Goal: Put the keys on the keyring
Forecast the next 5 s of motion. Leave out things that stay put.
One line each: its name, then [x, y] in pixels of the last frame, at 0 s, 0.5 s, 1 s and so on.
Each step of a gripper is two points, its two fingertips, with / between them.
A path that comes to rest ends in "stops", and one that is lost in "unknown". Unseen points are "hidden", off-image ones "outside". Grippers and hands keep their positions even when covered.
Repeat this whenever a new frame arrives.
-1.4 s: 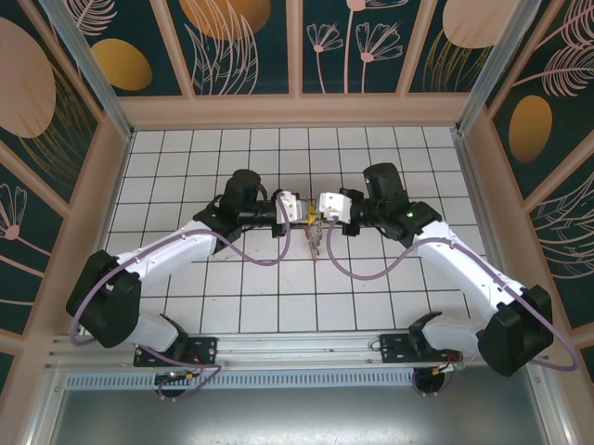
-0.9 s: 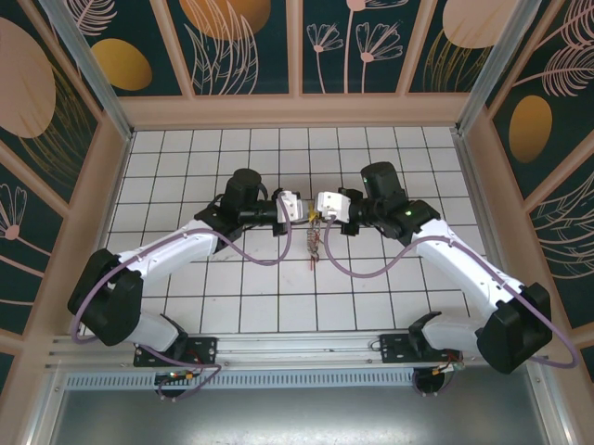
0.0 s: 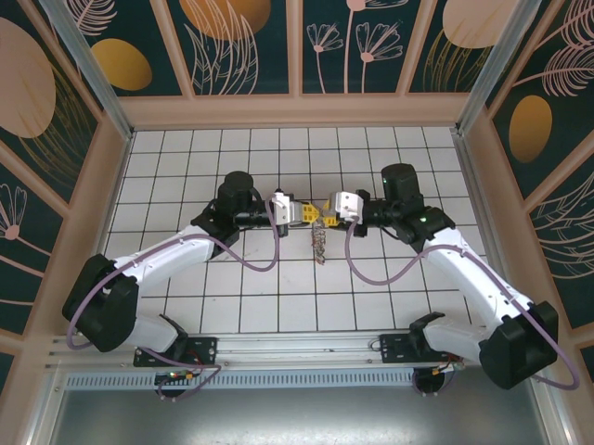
metal disc with keyrings: [318, 236] [319, 236] [320, 236] [320, 236] [319, 236] [318, 235] [316, 224] stops
key with red tag: [320, 259] [321, 260] [322, 261] [323, 262] [319, 260] [317, 259] [315, 248] [318, 241] stops
key with red tag: [317, 237] [317, 238] [317, 238] [317, 238] [314, 238] [313, 238] [313, 233] [306, 230] stops
robot's left gripper: [318, 215]/[318, 216] [319, 216]/[319, 217] [320, 215]/[320, 216] [316, 210]/[316, 219] [318, 211]/[318, 217] [318, 215]/[318, 216] [316, 207]/[316, 208] [312, 199]/[313, 200] stops
robot's right gripper: [323, 219]/[324, 210] [322, 219]/[322, 212] [322, 217]/[322, 216] [323, 217]/[323, 217] [323, 217]/[323, 216] [323, 216]/[323, 215] [340, 212]/[346, 194] [390, 196]/[400, 195] [379, 217]/[390, 219] [373, 214]/[382, 215] [374, 217]/[379, 217]

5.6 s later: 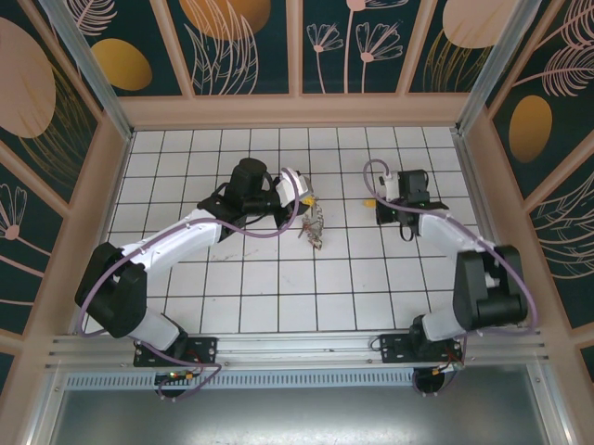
metal disc with keyrings: [314, 220] [310, 220] [311, 221] [309, 224] [300, 230] stops
key with yellow tag: [374, 202] [352, 199] [348, 212] [355, 225] [354, 232] stops
key with red tag: [316, 244] [315, 246] [316, 247] [317, 248] [306, 254] stops
robot's left gripper: [312, 201]/[312, 202] [310, 202]/[310, 202] [310, 202]/[310, 203] [305, 206]/[305, 206] [300, 212]/[300, 213] stops
robot's right gripper: [380, 208]/[381, 207] [362, 202]/[362, 202] [358, 212]/[358, 211] [363, 226]/[363, 226] [362, 234]/[367, 228] [361, 238]/[365, 234] [361, 237]/[362, 236] [360, 234]/[361, 234] [361, 223]/[361, 223] [356, 236]/[363, 232] [357, 232]/[362, 229]

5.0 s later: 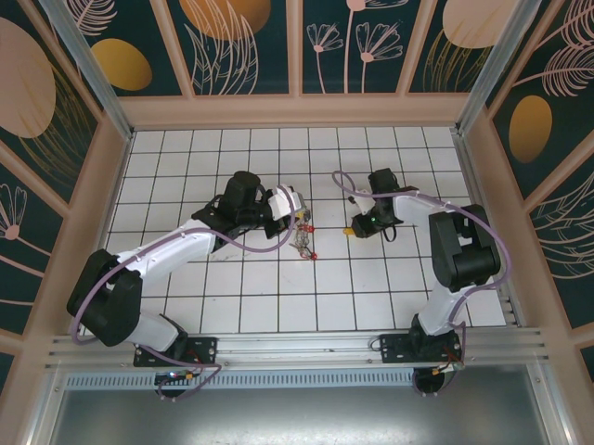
metal disc with keyrings: [302, 230] [302, 230] [302, 230] [302, 230] [302, 230] [303, 227] [310, 221] stops
key with yellow tag: [354, 230] [355, 229] [355, 229] [355, 229] [357, 230] [350, 215] [337, 214] [324, 209] stops
key with red tag: [310, 255] [310, 255] [310, 255] [310, 255] [310, 255] [309, 253] [311, 248] [314, 245] [311, 243] [308, 242] [303, 240]
robot's left gripper: [301, 213]/[301, 214] [301, 213]/[301, 214] [301, 213]/[301, 214] [301, 213]/[301, 214] [301, 213]/[301, 214] [303, 206]/[303, 207] [307, 200]/[308, 201] [311, 199]/[311, 199] [312, 199]/[312, 200] [315, 196]/[315, 197] [320, 202]/[320, 203]
robot's right gripper: [357, 232]/[362, 229] [358, 232]/[365, 229] [357, 234]/[363, 231] [359, 235]/[365, 233] [363, 235]/[363, 235] [356, 218]/[356, 217] [339, 213]/[339, 213] [324, 207]/[324, 207] [320, 203]/[320, 203] [324, 201]/[324, 201] [327, 207]/[330, 202]

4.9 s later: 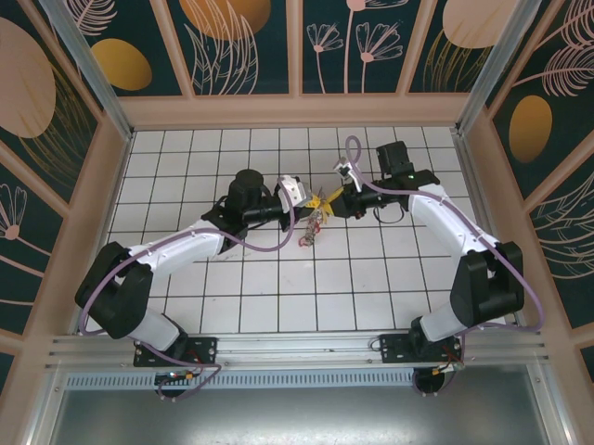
metal disc with keyrings: [316, 219] [299, 215] [283, 212] [280, 215] [284, 221] [280, 220] [282, 220] [282, 221] [286, 220] [303, 224] [307, 222]
key with yellow tag: [324, 210] [326, 224] [327, 239] [329, 248] [329, 248] [329, 248] [329, 248] [331, 246] [325, 217] [317, 212] [315, 211]
key with red tag: [305, 241] [294, 235] [282, 230] [289, 235] [298, 245] [289, 244] [289, 244] [289, 245] [289, 245] [310, 248] [307, 245]
key with red tag: [316, 229] [295, 228] [275, 227] [271, 233] [275, 239] [271, 236] [277, 235] [279, 235] [282, 233] [297, 230] [304, 230]
robot's left gripper: [319, 202]/[319, 203] [324, 201]/[324, 201] [290, 189]/[291, 190] [275, 202]/[275, 203] [276, 203]/[276, 204] [277, 202]/[277, 203] [277, 202]/[277, 202] [277, 202]/[278, 203] [283, 204]/[283, 205] [301, 205]/[301, 206] [307, 200]/[307, 201]
robot's right gripper: [324, 208]/[326, 205] [344, 197]/[347, 190] [351, 209]/[359, 204] [329, 245]/[335, 247] [328, 246]/[334, 248] [322, 245]/[330, 247] [329, 249]/[332, 250] [333, 247]/[333, 247] [326, 210]/[326, 210] [319, 215]/[319, 214] [315, 208]/[315, 208]

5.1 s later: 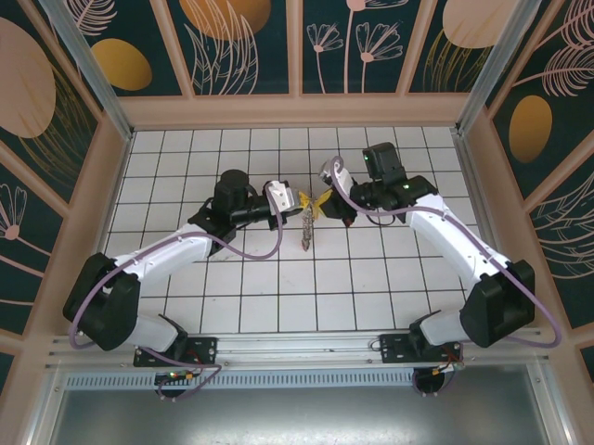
metal disc with keyrings: [307, 221] [307, 219] [308, 218] [310, 218] [312, 217] [316, 219] [319, 221] [321, 224] [322, 227] [325, 224] [326, 221]
key with yellow tag: [315, 210] [313, 209] [314, 208] [315, 206] [316, 205] [319, 207] [321, 210] [323, 213] [325, 213] [329, 211] [332, 209]
key with red tag: [305, 245] [301, 242] [301, 242] [306, 243] [310, 244] [315, 245] [320, 247] [323, 251] [322, 254] [323, 249] [321, 245]
key with red tag: [305, 230] [305, 230] [305, 230] [307, 229] [308, 229] [311, 229] [314, 229] [316, 231] [316, 235] [324, 229] [329, 225]
robot's left gripper: [307, 201]/[308, 201] [308, 201]/[309, 202] [309, 200]/[309, 201] [309, 199]/[309, 200] [312, 196]/[312, 197] [315, 194]/[315, 195] [319, 200]/[319, 201] [322, 207]/[322, 208] [323, 207]/[323, 208] [324, 198]/[324, 206] [324, 198]/[324, 204]
robot's right gripper: [316, 208]/[317, 207] [316, 207]/[317, 207] [316, 206]/[316, 206] [317, 202]/[317, 202] [321, 203]/[321, 203] [328, 201]/[331, 197] [340, 202]/[341, 195] [331, 210]/[331, 197] [329, 210]/[329, 209] stops

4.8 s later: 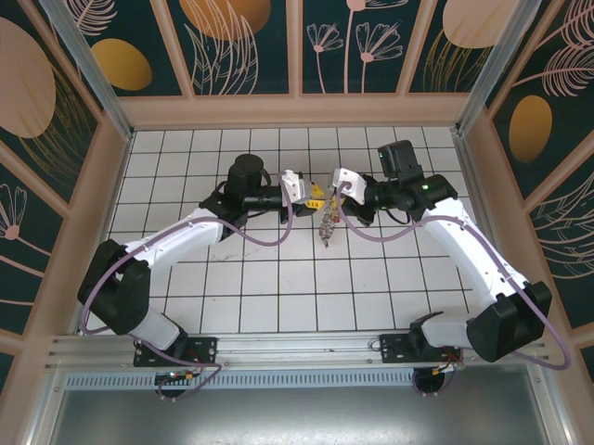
metal disc with keyrings: [328, 220] [324, 223] [326, 226] [329, 223] [323, 226] [316, 231] [333, 228] [324, 229] [327, 230] [328, 228] [329, 226]
key with red tag: [326, 241] [315, 251] [323, 251] [328, 248] [318, 255] [303, 263] [337, 252] [319, 254] [317, 259] [317, 256] [319, 253]
key with red tag: [335, 220] [320, 234] [322, 235] [327, 234] [310, 238] [287, 244] [347, 228] [322, 237] [321, 237] [322, 233] [324, 232]
robot's left gripper: [322, 196]/[323, 204] [325, 204]/[325, 205] [327, 207]/[327, 208] [327, 205]/[327, 206] [327, 205]/[327, 206] [328, 206]/[328, 207] [329, 208]/[329, 209] stops

